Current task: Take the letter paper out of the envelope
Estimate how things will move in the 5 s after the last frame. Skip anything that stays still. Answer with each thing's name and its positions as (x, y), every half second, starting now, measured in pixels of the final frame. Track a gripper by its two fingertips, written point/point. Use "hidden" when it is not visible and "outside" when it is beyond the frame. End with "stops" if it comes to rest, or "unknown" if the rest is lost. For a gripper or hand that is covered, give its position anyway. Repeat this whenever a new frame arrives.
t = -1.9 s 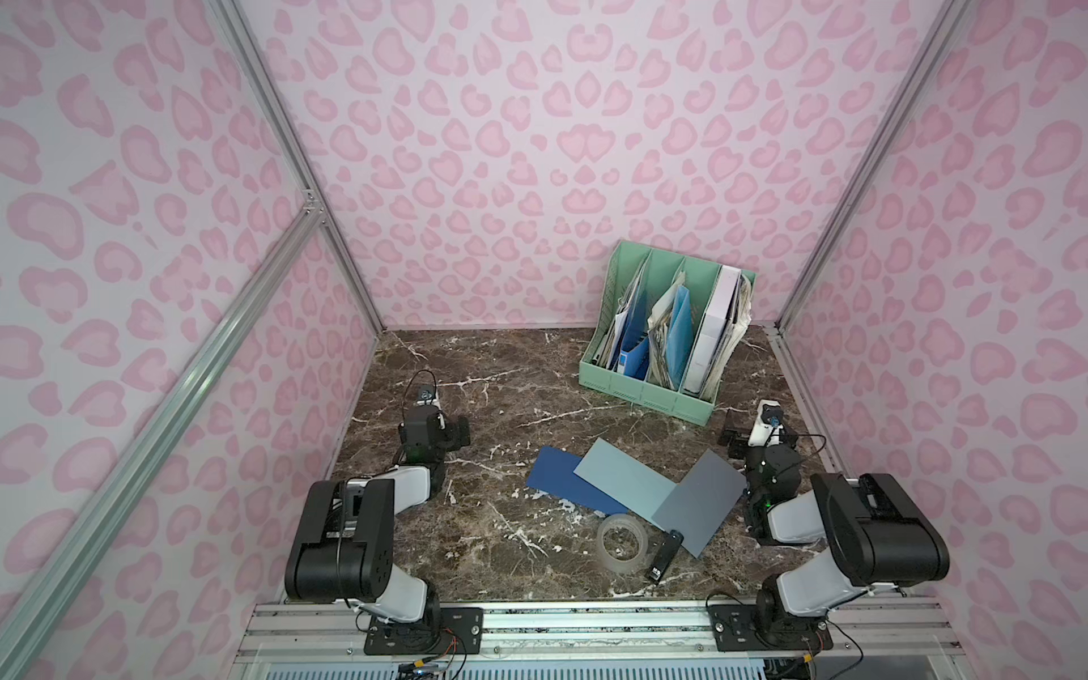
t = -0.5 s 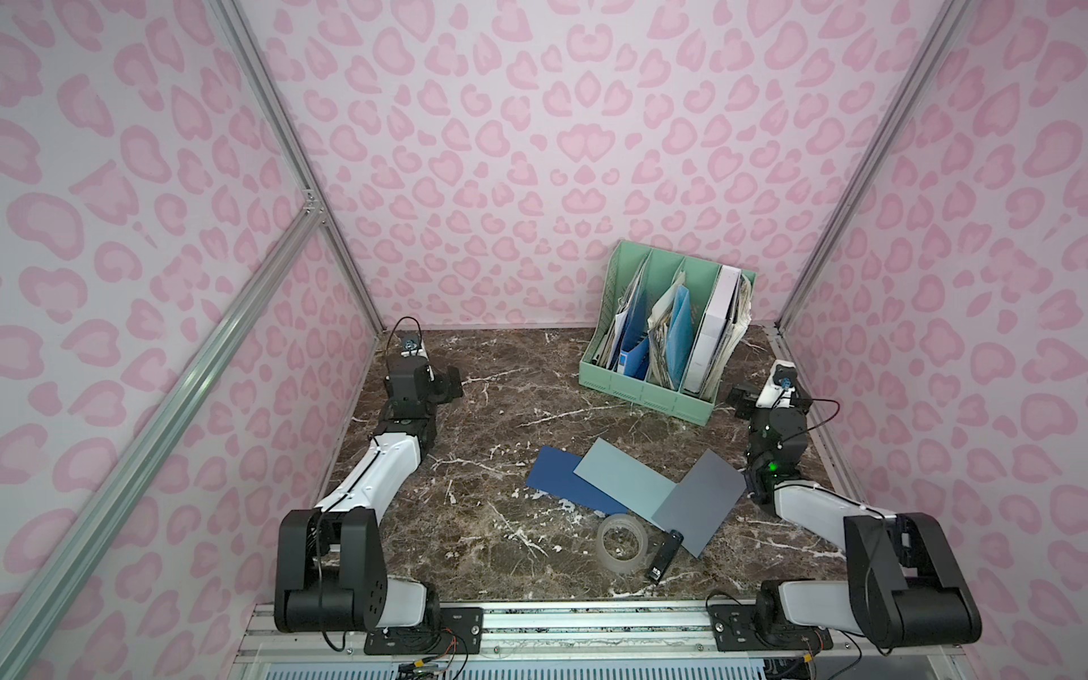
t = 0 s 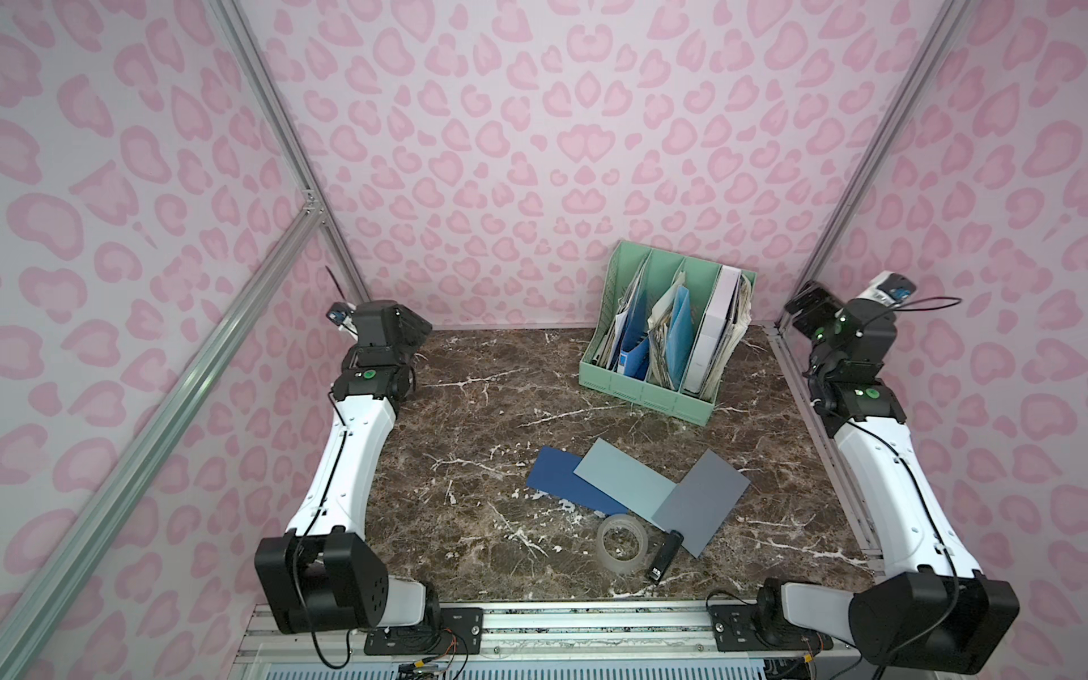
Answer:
dark blue envelope: (580, 484) (580, 484) (580, 484) (580, 484) (580, 483) (574, 474) (536, 461) (516, 455) (524, 428) (549, 401) (557, 397)
robot's left gripper: (387, 349)/(413, 315) (468, 404)/(494, 378) (512, 473)/(541, 453) (536, 504)/(554, 478) (544, 491)/(555, 475) (542, 464)/(542, 463) (508, 434)/(509, 433) (498, 421)/(498, 421) (491, 401)/(492, 400) (515, 375)/(515, 374) (524, 377)/(524, 375)
robot's right gripper: (811, 282)/(849, 313) (748, 363)/(786, 386) (702, 422)/(733, 439) (667, 436)/(693, 448) (665, 433)/(691, 444) (657, 429)/(683, 439) (585, 443)/(614, 427) (529, 457)/(553, 427) (549, 441)/(582, 413) (591, 438)/(624, 407) (593, 411)/(608, 395)

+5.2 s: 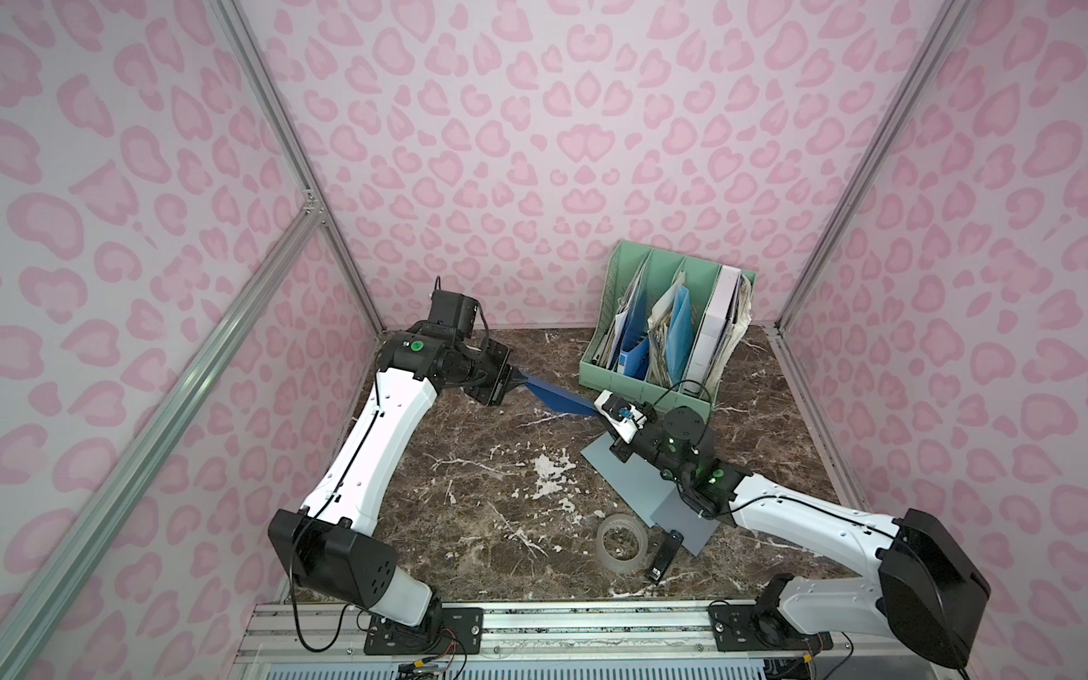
dark blue envelope: (558, 398) (592, 351) (613, 338) (608, 345) (612, 344) (616, 334) (618, 332) (616, 334) (614, 336) (588, 364) (587, 365)
cream letter paper: hidden hidden hidden hidden (604, 352) (609, 344) (610, 340) (609, 340) (609, 340) (583, 364) (581, 365)
robot's left gripper: (526, 379)/(526, 378) (515, 361)/(535, 321) (551, 367)/(580, 336) (556, 363)/(584, 337) (564, 366)/(579, 351) (571, 353)/(582, 340) (580, 328)/(582, 325) (580, 324)/(581, 323) (579, 314)/(579, 314) (559, 340)/(559, 340) (555, 343)/(556, 343)
robot's right gripper: (592, 408)/(597, 403) (623, 373)/(624, 372) (632, 357)/(633, 357) (626, 363)/(627, 363) (641, 358)/(642, 359) (647, 346)/(647, 346) (650, 340)/(650, 341) (652, 337)/(652, 338) (648, 358)/(649, 371) (667, 348)/(680, 356) (573, 368)/(580, 365)

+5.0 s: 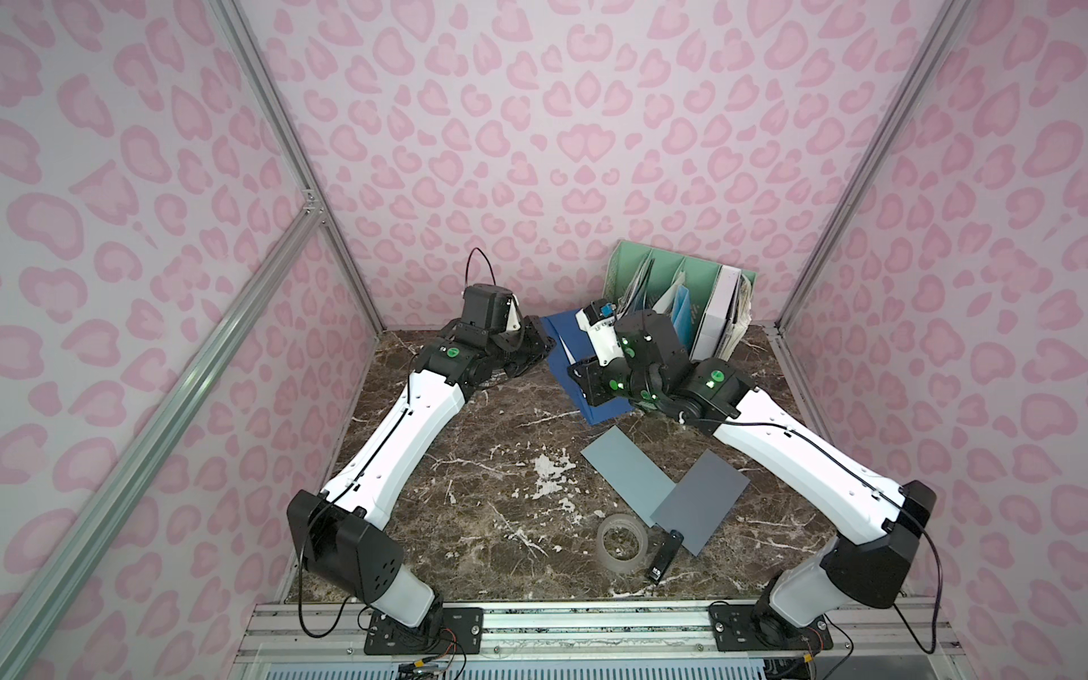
dark blue envelope: (587, 365) (592, 369) (588, 365) (585, 360) (587, 364) (588, 365) (587, 365) (585, 360) (592, 371) (586, 412) (580, 444)
cream letter paper: (581, 365) (583, 365) hidden hidden hidden hidden hidden hidden hidden hidden (565, 450)
robot's left gripper: (555, 343)/(556, 343) (558, 345)/(559, 344) (559, 344)/(559, 344) (560, 345)/(560, 344) (560, 346)/(560, 345) (559, 348)/(559, 348) (561, 351)/(561, 350) (562, 352)/(563, 351) (561, 355)/(568, 347) (547, 355)/(567, 331) (520, 393)/(543, 374)
robot's right gripper: (570, 369)/(578, 366) (565, 367)/(575, 363) (572, 364)/(578, 362) (580, 361)/(583, 360) (576, 363)/(577, 362) (573, 375)/(578, 373) (571, 370)/(582, 363) (573, 363)/(582, 357) (583, 359)/(584, 358) (587, 369)/(587, 368) (592, 389)/(593, 388)

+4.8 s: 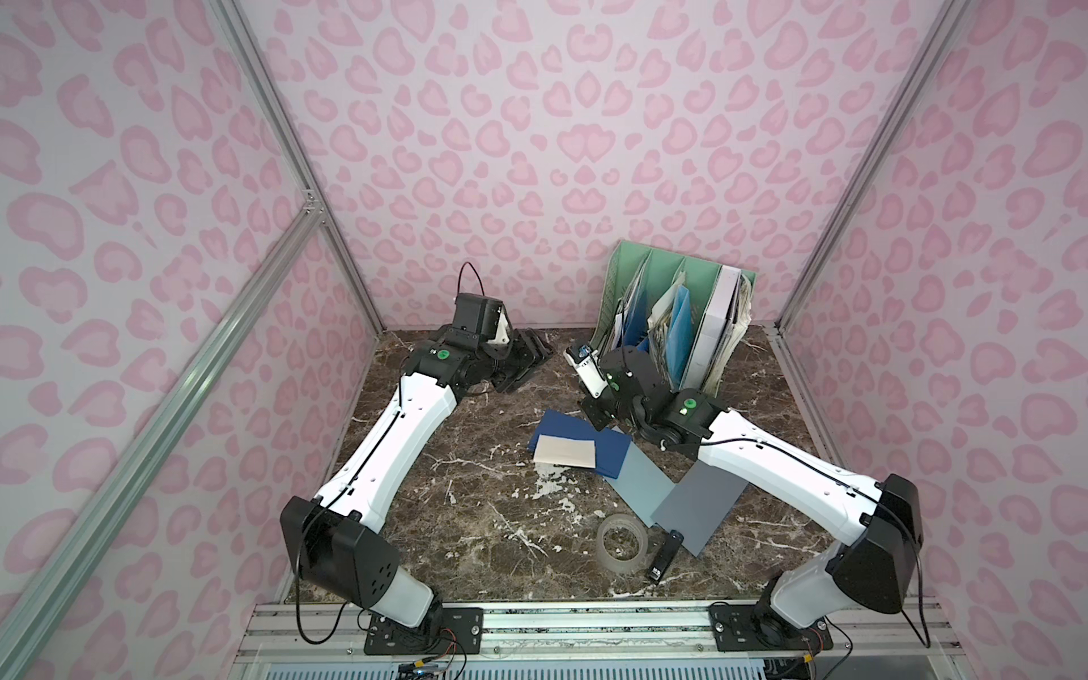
cream letter paper: (564, 452) (566, 448) (566, 447) (566, 447) (567, 443) (566, 415) (569, 358) (590, 320) (594, 329) (599, 336) (598, 347)
robot's left gripper: (533, 372)/(554, 352) (518, 471)/(542, 445) (531, 434)/(551, 414) (534, 441)/(556, 432) (551, 438)/(558, 435) (560, 398)/(560, 398) (554, 339)/(554, 339) (572, 306)/(572, 305) (579, 308)/(580, 308) stops
robot's right gripper: (582, 385)/(583, 385) (619, 408)/(622, 406) (623, 413)/(629, 411) (623, 412)/(630, 410) (624, 413)/(631, 411) (633, 395)/(646, 393) (627, 365)/(648, 365) (633, 347)/(640, 345) (630, 352)/(631, 348) (621, 355)/(620, 351) (614, 353)/(614, 353)

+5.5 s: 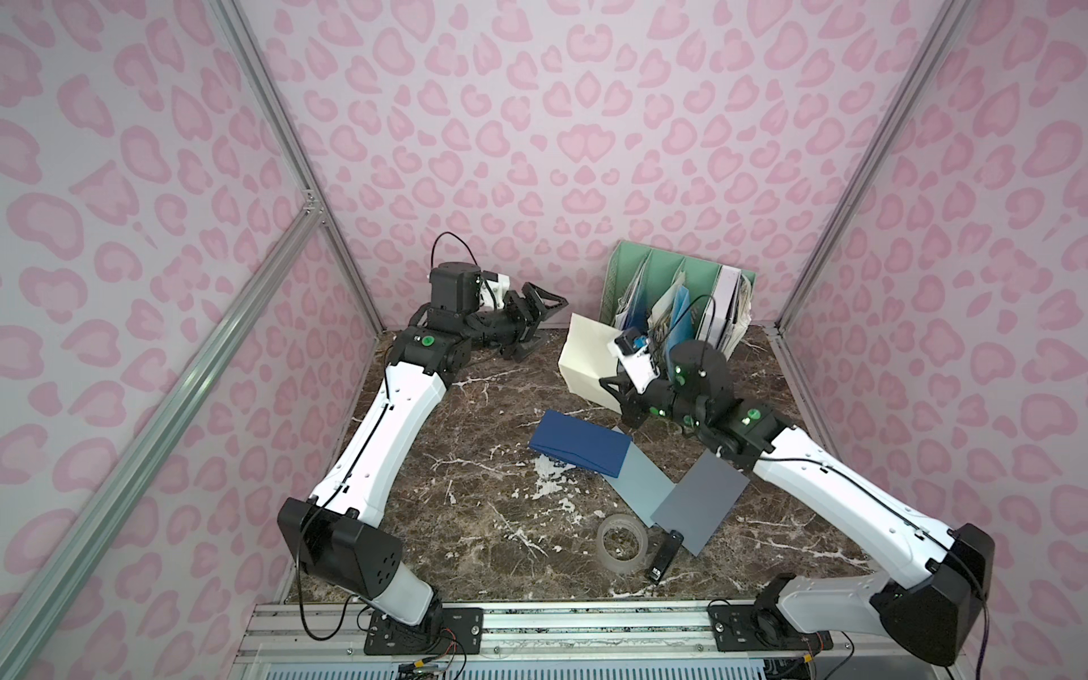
cream letter paper: (595, 362) (589, 378) (557, 416) (558, 425) (565, 425) (557, 412) (508, 418) (464, 398) stops
robot's left gripper: (548, 336)/(566, 303) (523, 385)/(544, 342) (516, 407)/(539, 384) (544, 409)/(557, 390) (551, 410)/(556, 401) (549, 391)/(549, 391) (488, 390)/(488, 390) (439, 382)/(439, 382) (438, 371)/(438, 371) (435, 392)/(443, 378) (418, 412)/(432, 392)
robot's right gripper: (603, 381)/(604, 380) (599, 393)/(599, 392) (566, 429)/(566, 428) (571, 430)/(571, 429) (574, 429)/(574, 428) (575, 439)/(584, 408) (613, 409)/(642, 380) (617, 403)/(643, 386) (627, 398)/(655, 384) stops

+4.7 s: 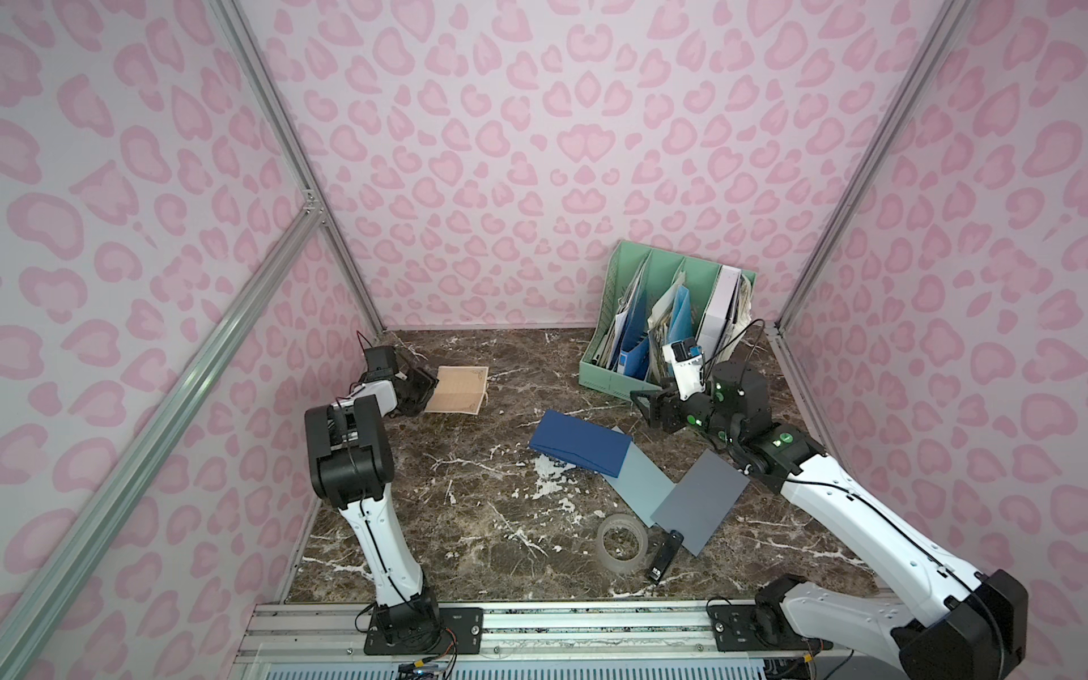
dark blue envelope: (580, 444) (580, 444) (580, 444) (582, 444) (583, 434) (573, 399) (552, 386) (549, 387) stops
robot's left gripper: (424, 401)/(437, 380) (410, 423)/(425, 402) (468, 439)/(484, 415) (546, 470)/(560, 443) (569, 455)/(570, 454) (544, 397)/(545, 396) (527, 383)/(528, 383) (501, 393)/(525, 377) (575, 462)/(585, 456) (597, 484)/(605, 479) (600, 485)/(603, 483)
robot's right gripper: (632, 393)/(660, 382) (636, 410)/(662, 400) (640, 417)/(667, 411) (652, 415)/(679, 412) (660, 416)/(688, 413) (659, 419)/(686, 416) (656, 426)/(683, 423) (674, 424)/(701, 427) (660, 443)/(679, 446) (647, 457)/(664, 459) (640, 456)/(655, 456)

